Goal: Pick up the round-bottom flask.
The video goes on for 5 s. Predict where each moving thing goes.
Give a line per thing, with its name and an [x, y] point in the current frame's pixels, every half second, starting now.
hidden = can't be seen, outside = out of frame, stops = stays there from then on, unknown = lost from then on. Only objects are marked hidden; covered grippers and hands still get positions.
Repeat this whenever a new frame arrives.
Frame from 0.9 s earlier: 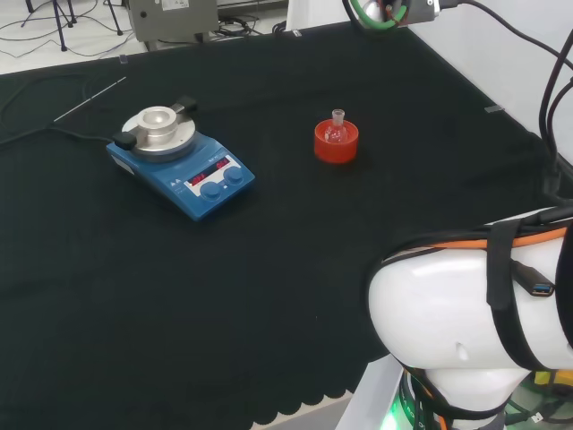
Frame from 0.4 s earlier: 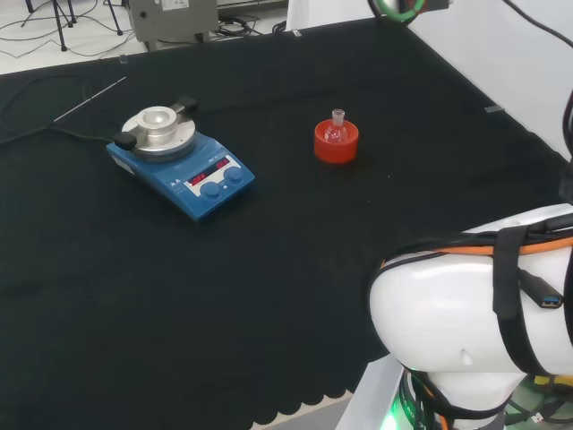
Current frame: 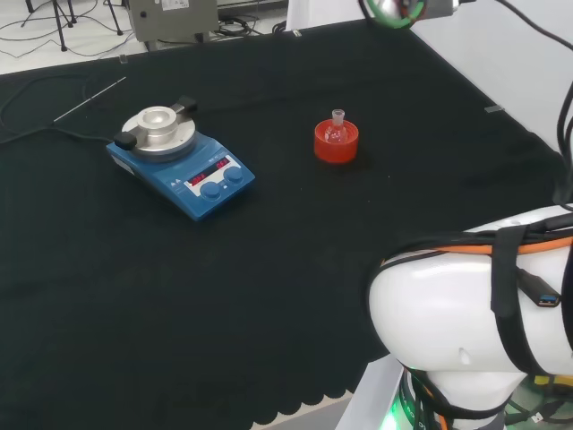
robot's hand: outside outside outside [318, 19] [328, 37] [333, 34] [334, 56] [338, 65] [347, 79] [344, 91] [344, 101]

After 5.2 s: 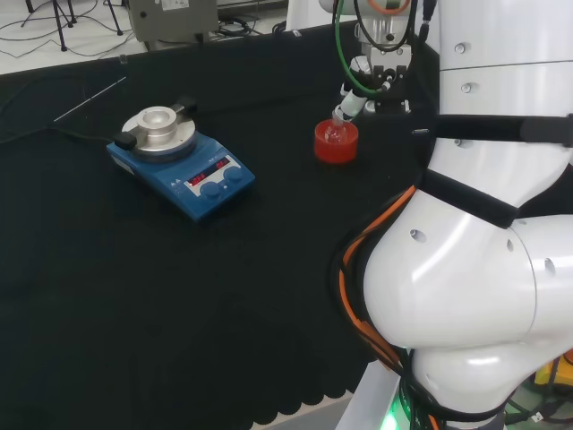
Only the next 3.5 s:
clear glass round-bottom flask: [336, 130] [336, 130] [336, 130] [336, 130] [336, 130] [336, 129] [337, 119] [339, 102]
robot's hand: [346, 102] [346, 107] [343, 111] [340, 113] [341, 117] [338, 119] [341, 114] [343, 93]

